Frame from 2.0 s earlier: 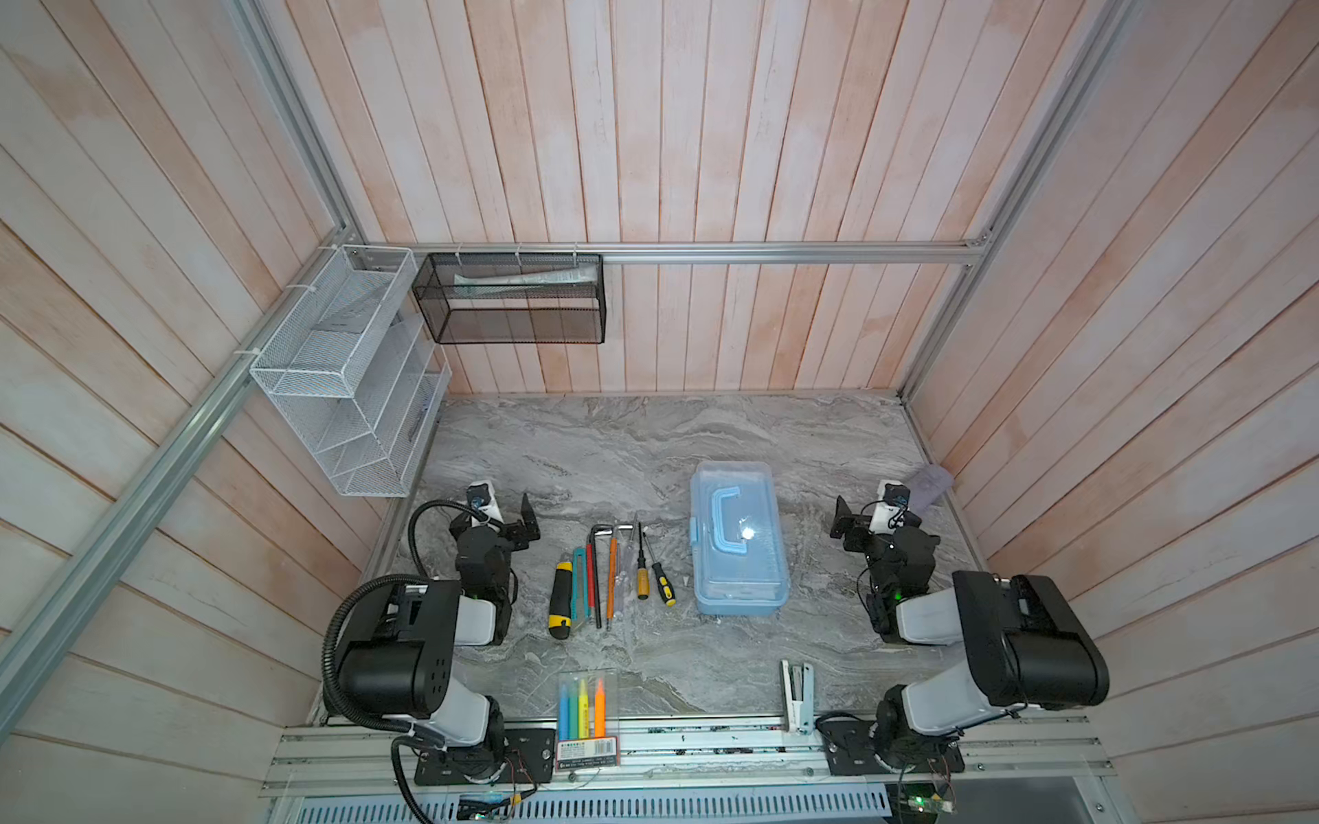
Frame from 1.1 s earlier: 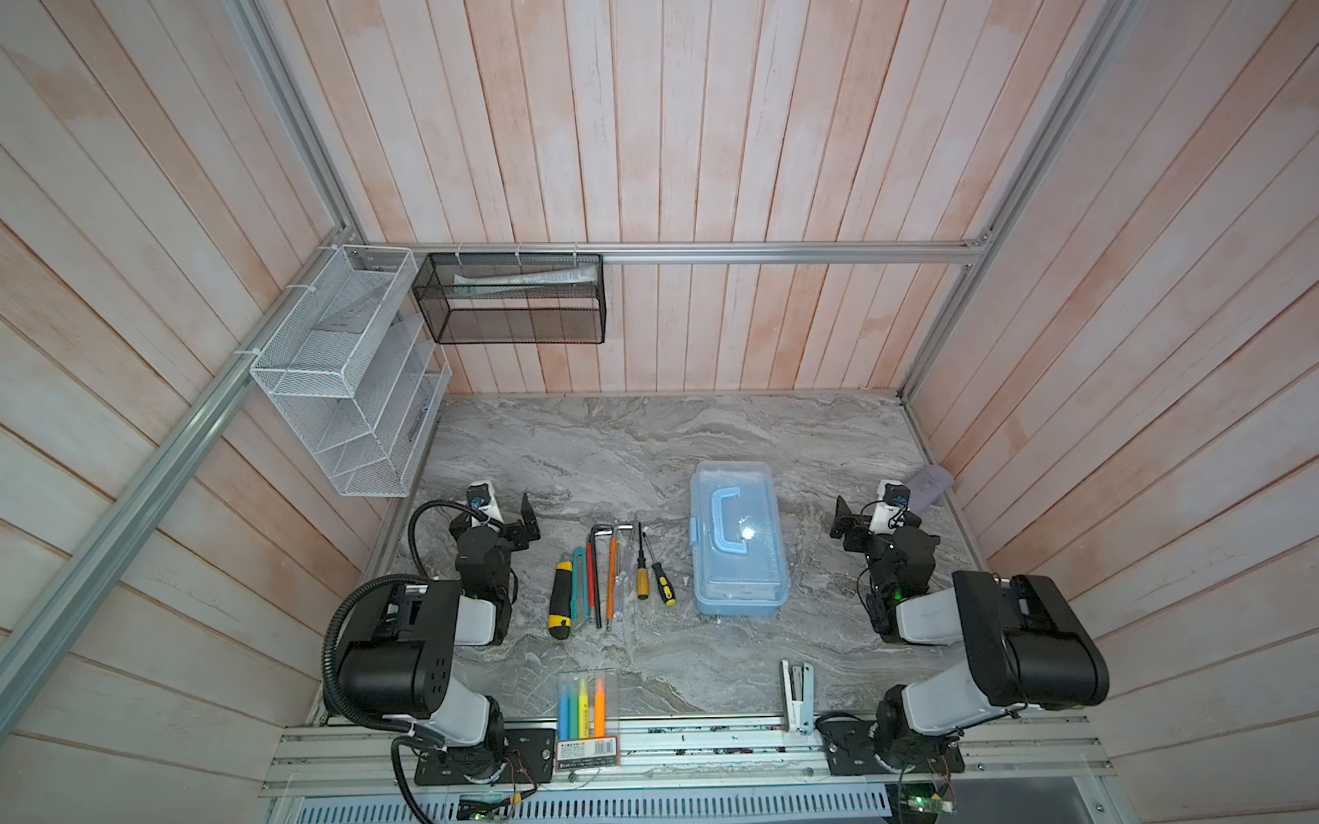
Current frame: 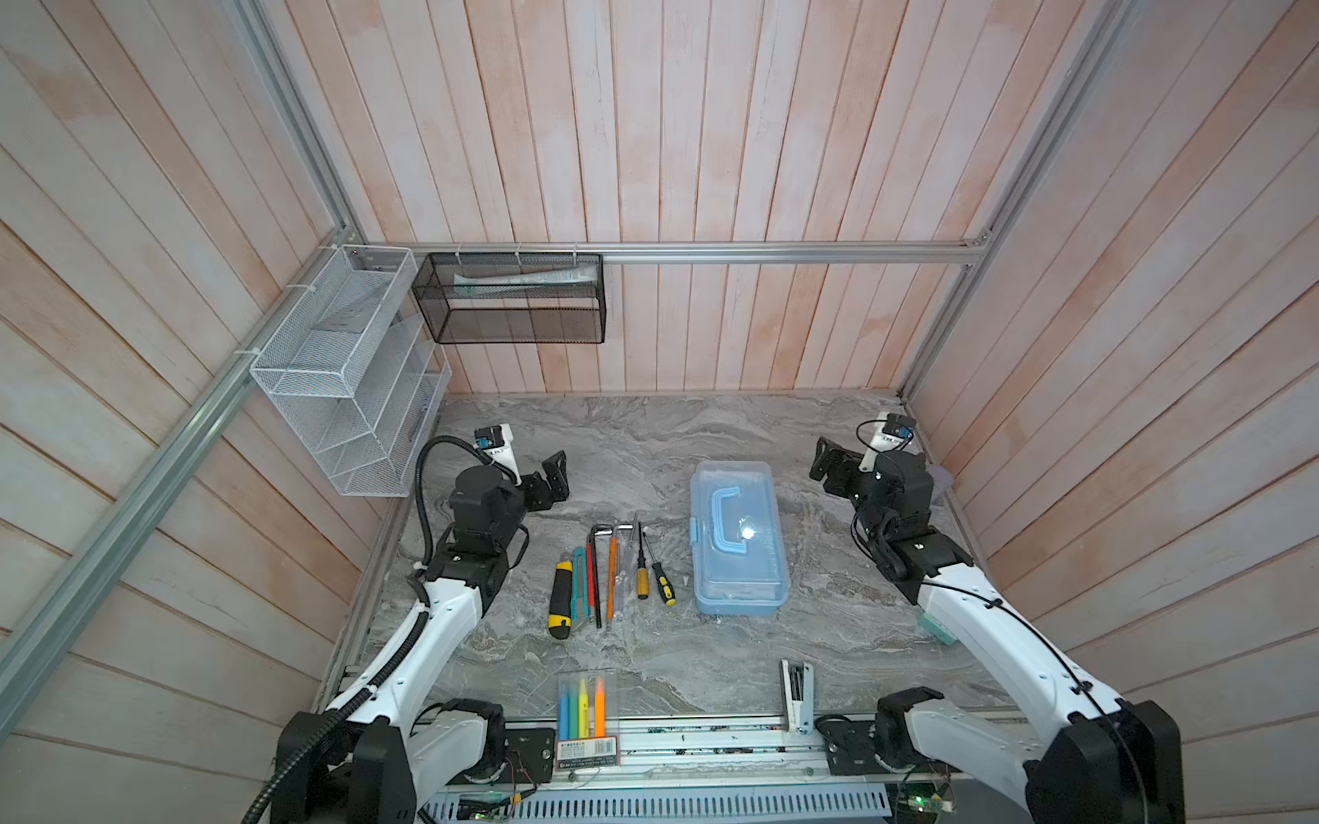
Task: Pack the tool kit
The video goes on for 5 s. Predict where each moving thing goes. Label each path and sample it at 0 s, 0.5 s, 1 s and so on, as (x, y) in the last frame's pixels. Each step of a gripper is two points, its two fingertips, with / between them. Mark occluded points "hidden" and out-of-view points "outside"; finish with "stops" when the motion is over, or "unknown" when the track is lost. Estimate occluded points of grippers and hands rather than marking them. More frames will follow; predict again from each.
robot's left gripper: (515, 463)/(563, 456) (573, 498)/(611, 492) (611, 516)/(645, 513) (614, 518)/(648, 514) (651, 521)/(684, 520) (660, 521)/(692, 521) (650, 524)/(684, 524) (659, 518)/(694, 518) (659, 523)/(694, 523) (655, 515)/(696, 517) (628, 490)/(669, 488)
robot's right gripper: (821, 440)/(868, 454) (731, 479)/(754, 483) (711, 518)/(724, 523) (704, 511)/(720, 518) (704, 510)/(715, 521) (708, 504)/(722, 513) (701, 514)/(718, 521) (697, 515)/(712, 523) (700, 517)/(708, 522) stops

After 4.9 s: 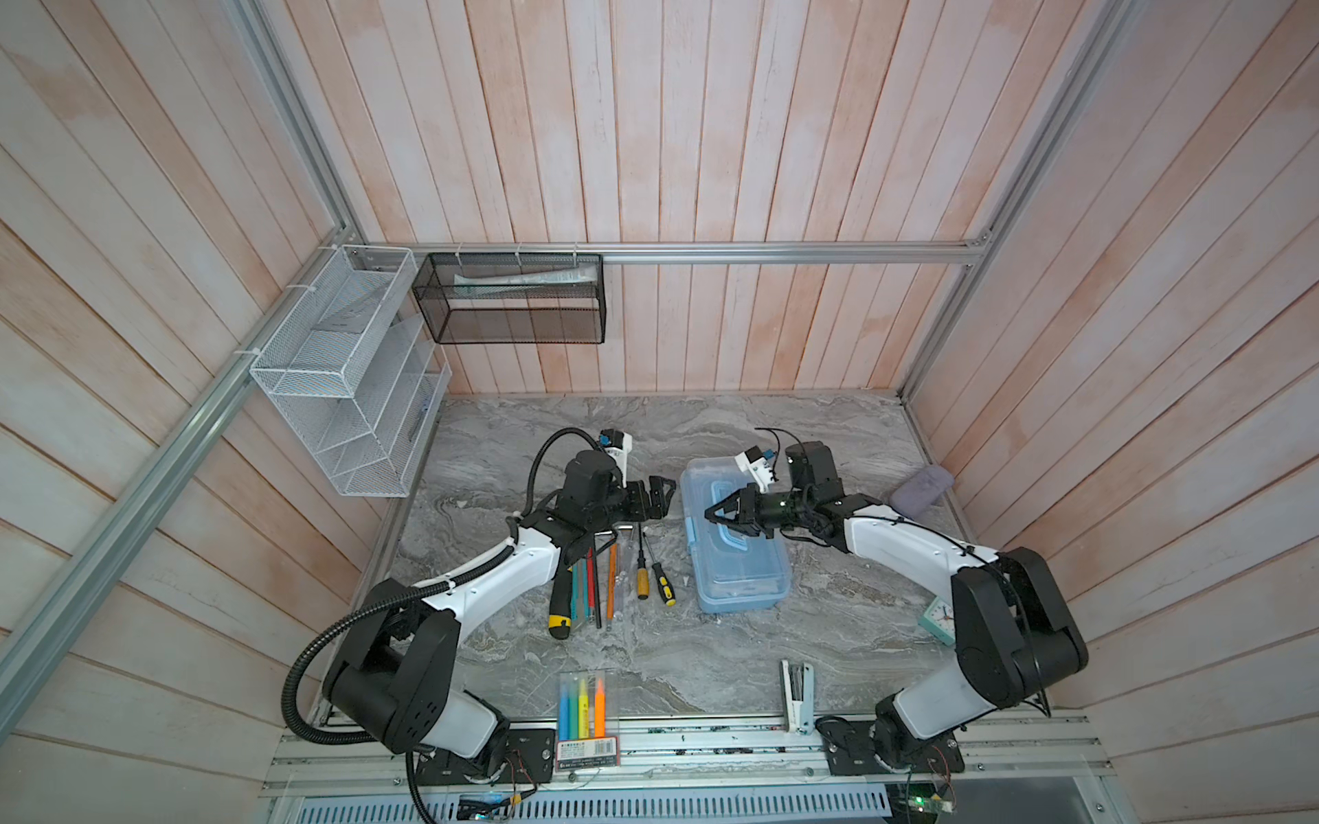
robot's left gripper: (633, 487)/(675, 486) (640, 502)/(677, 502) (646, 501)/(678, 502) (664, 511)/(683, 508) (676, 517)/(691, 512) (693, 514)/(706, 510) (695, 514)/(707, 507) (691, 516)/(702, 505) (690, 517)/(700, 504) (680, 481)/(687, 476) (665, 484)/(684, 477)
robot's right gripper: (706, 514)/(709, 516) (716, 499)/(718, 501) (730, 497)/(730, 499) (737, 496)/(737, 499) (736, 496)/(735, 499) (735, 496)/(735, 499) (734, 495)/(734, 498) (726, 495)/(727, 498) (725, 496)/(725, 499) (727, 491)/(729, 494) (706, 495)/(708, 498)

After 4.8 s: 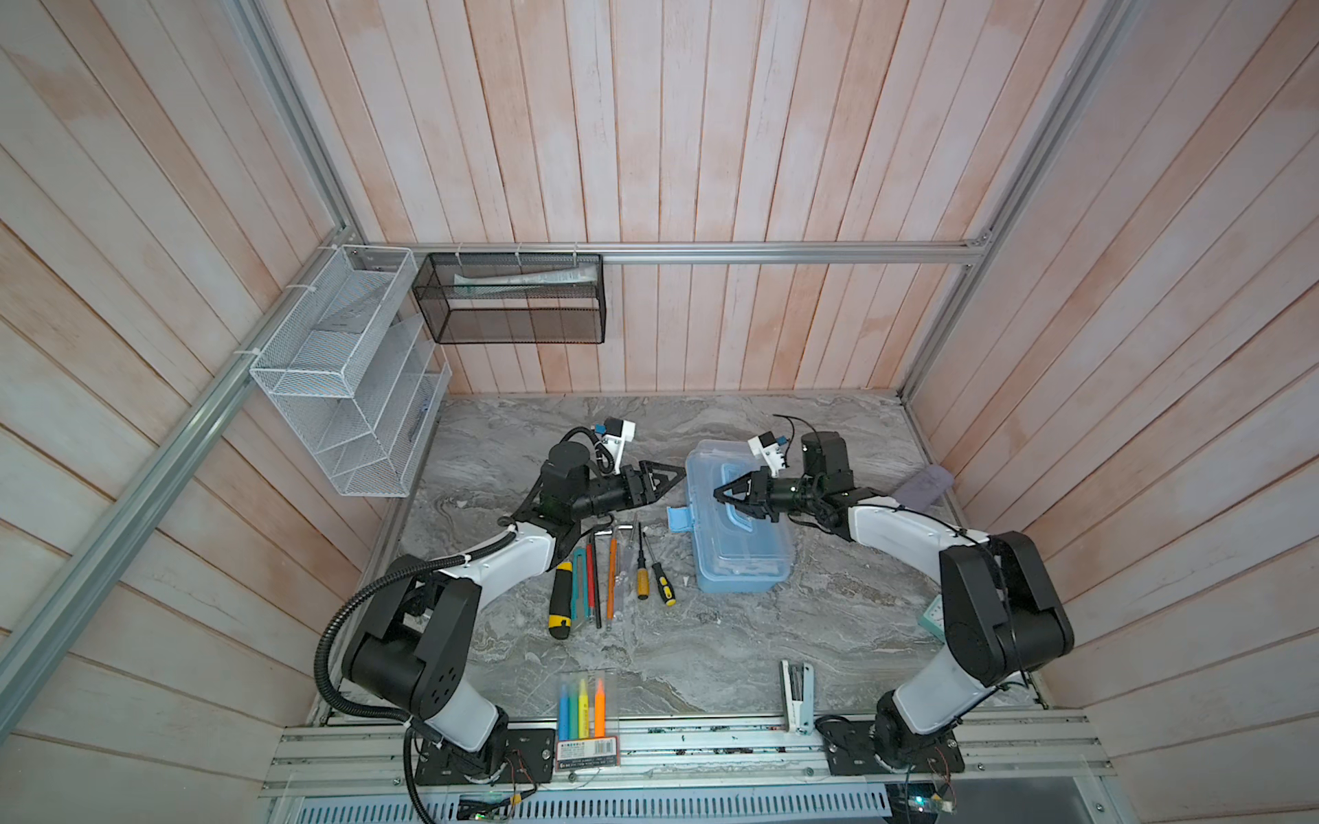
robot's left gripper: (668, 479)/(684, 473) (666, 485)/(687, 476) (676, 474)/(695, 464) (685, 472)/(701, 460) (691, 466)/(707, 454) (724, 440)/(741, 431) (764, 431)/(784, 424) (734, 437)/(760, 431) (606, 491)/(649, 483) (593, 560)/(609, 556) (593, 556)/(606, 553)
robot's right gripper: (714, 495)/(717, 498) (706, 487)/(707, 490) (706, 485)/(707, 488) (710, 488)/(712, 492) (719, 468)/(730, 479) (794, 449)/(810, 468) (834, 455)/(856, 476) (813, 457)/(845, 472) (722, 475)/(759, 472) (715, 493)/(749, 490) (716, 496)/(749, 494)

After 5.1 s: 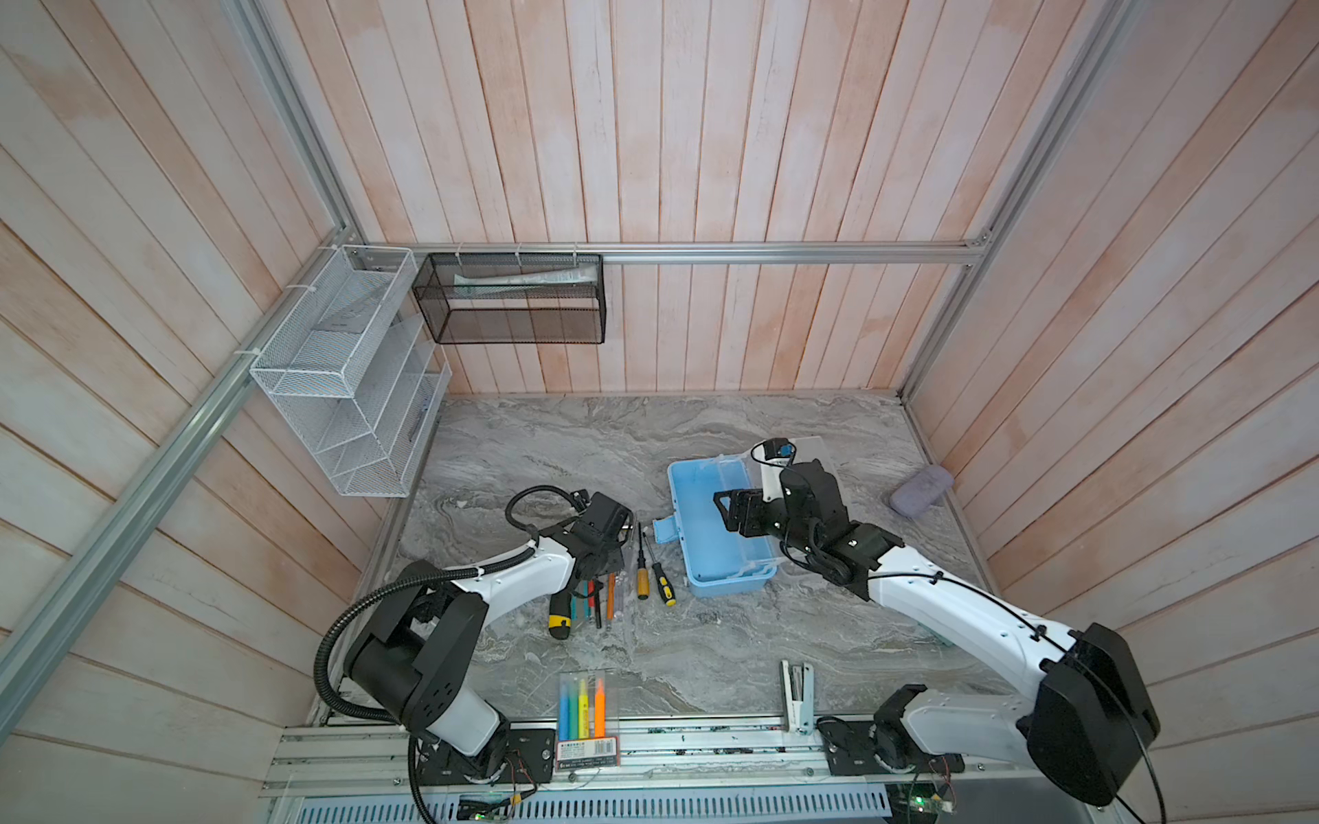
black hex key: (598, 573) (600, 572) (602, 569) (604, 565) (642, 543) (686, 517) (708, 517) (715, 526) stops
robot's left gripper: (593, 558)/(605, 555) (595, 561)/(605, 559) (598, 556)/(605, 555) (598, 553)/(602, 552) (650, 493)/(653, 492) (695, 492)/(698, 491) (706, 498)/(709, 497) (705, 502)/(713, 498) (688, 487)/(705, 483) (645, 521)/(664, 517) (625, 530)/(644, 526)
robot's right gripper: (716, 496)/(749, 494) (719, 499)/(751, 498) (721, 500)/(752, 500) (718, 503)/(749, 504) (726, 479)/(754, 483) (745, 468)/(772, 475) (744, 471)/(769, 478) (743, 473)/(768, 479) (729, 474)/(755, 477) (700, 483)/(729, 479) (692, 491)/(723, 486)

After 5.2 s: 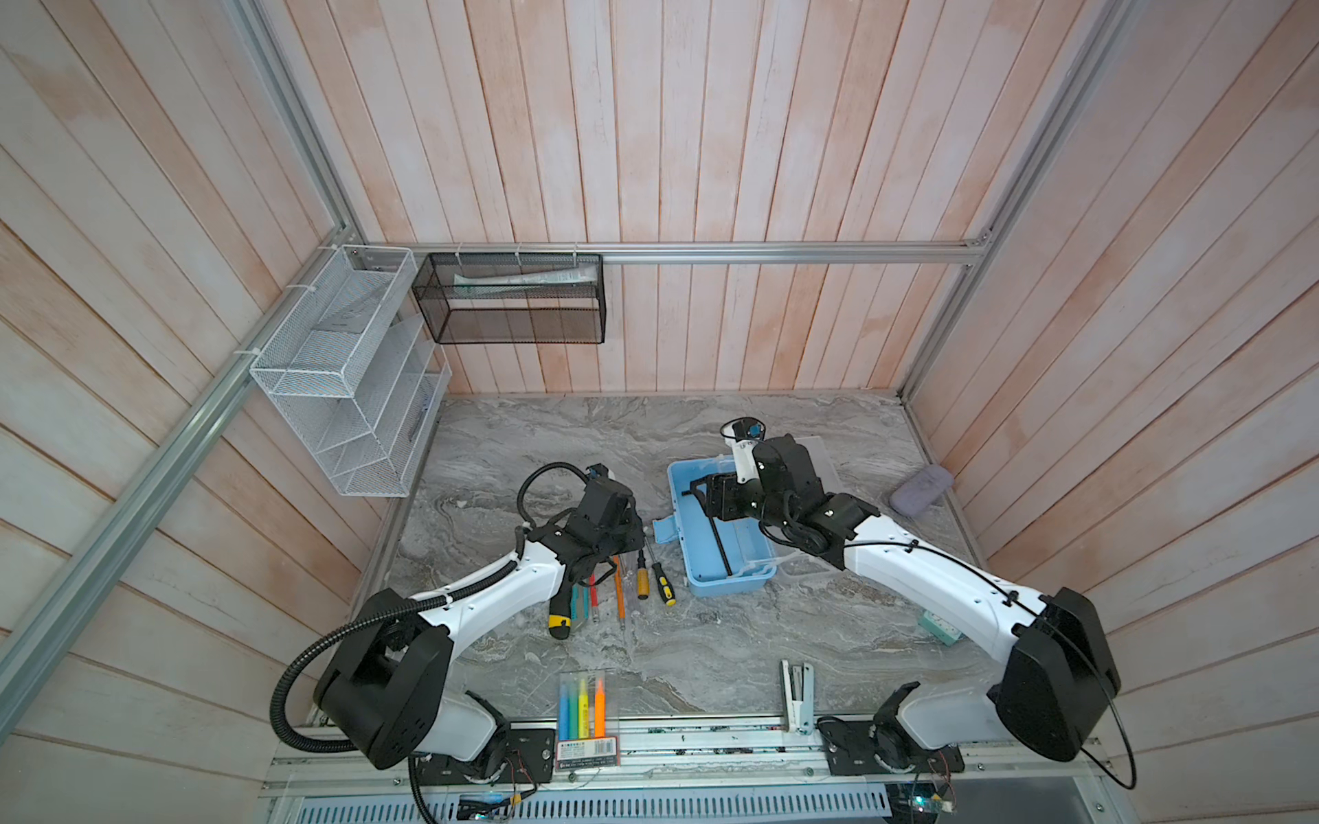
orange hex key: (618, 573) (618, 573) (618, 573) (618, 573) (618, 573) (618, 573) (619, 573) (621, 574) (622, 572) (615, 567) (645, 535)
robot's left gripper: (621, 528)/(641, 523) (619, 533)/(639, 528) (610, 551)/(625, 547) (604, 558)/(618, 554) (602, 561)/(615, 558) (606, 560)/(619, 557) (608, 560)/(621, 557) (613, 554)/(623, 552) (611, 553)/(615, 553) (607, 552)/(611, 552) (644, 499)/(648, 498)
robot's right gripper: (691, 485)/(723, 481) (693, 484)/(724, 480) (694, 497)/(725, 493) (691, 500)/(721, 495) (694, 507)/(724, 503) (696, 513)/(726, 510) (696, 515)/(724, 512) (699, 517)/(727, 516) (701, 515)/(727, 514) (699, 515)/(725, 515) (712, 500)/(736, 503)

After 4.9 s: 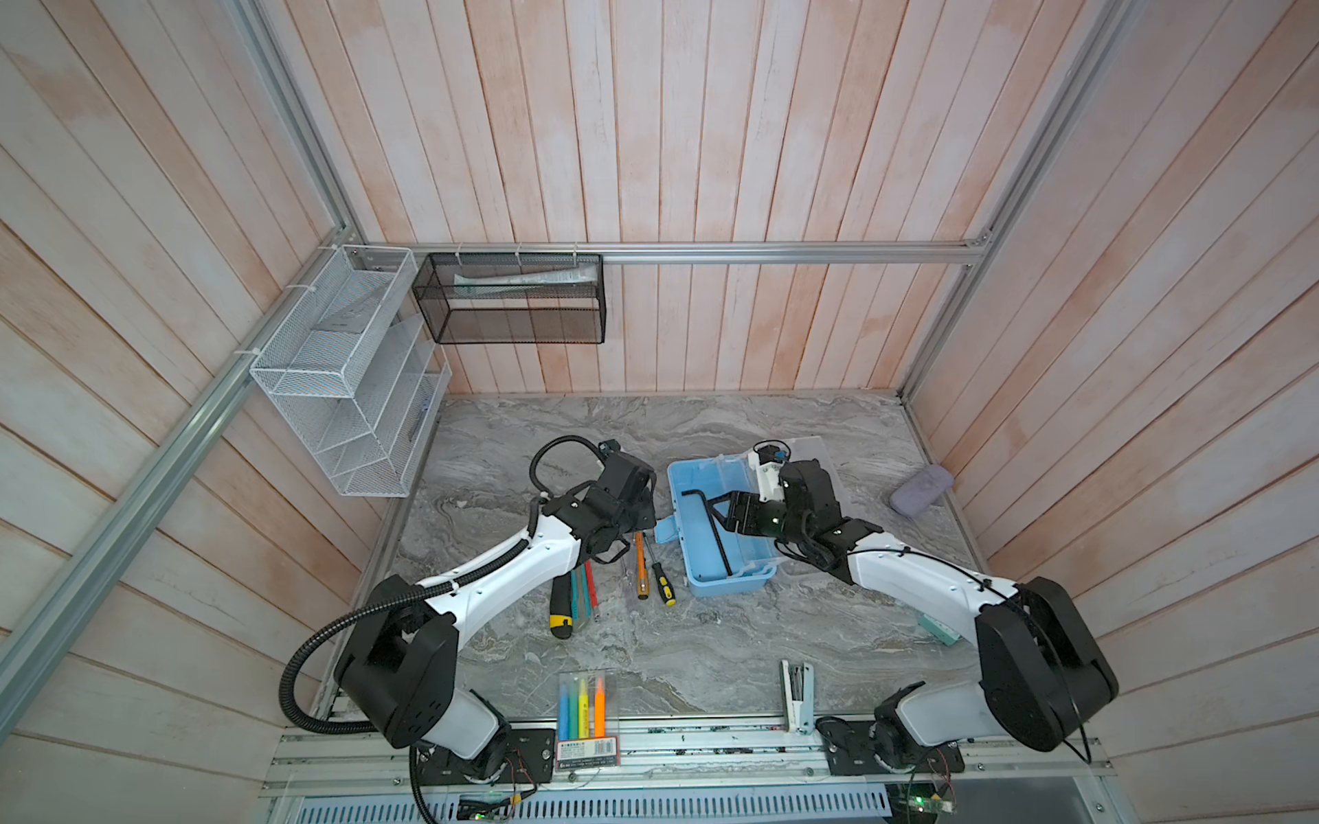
orange hex key: (639, 538) (687, 521) (701, 529) (701, 535) stops
robot's left gripper: (635, 505)/(639, 504) (698, 482)/(702, 480) (696, 496)/(700, 495) (694, 505)/(701, 503) (693, 493)/(706, 491) (616, 507)/(632, 504) (589, 561)/(601, 559) (589, 569)/(600, 566) (589, 572)/(599, 569) (593, 565)/(596, 565) (595, 559)/(598, 558)

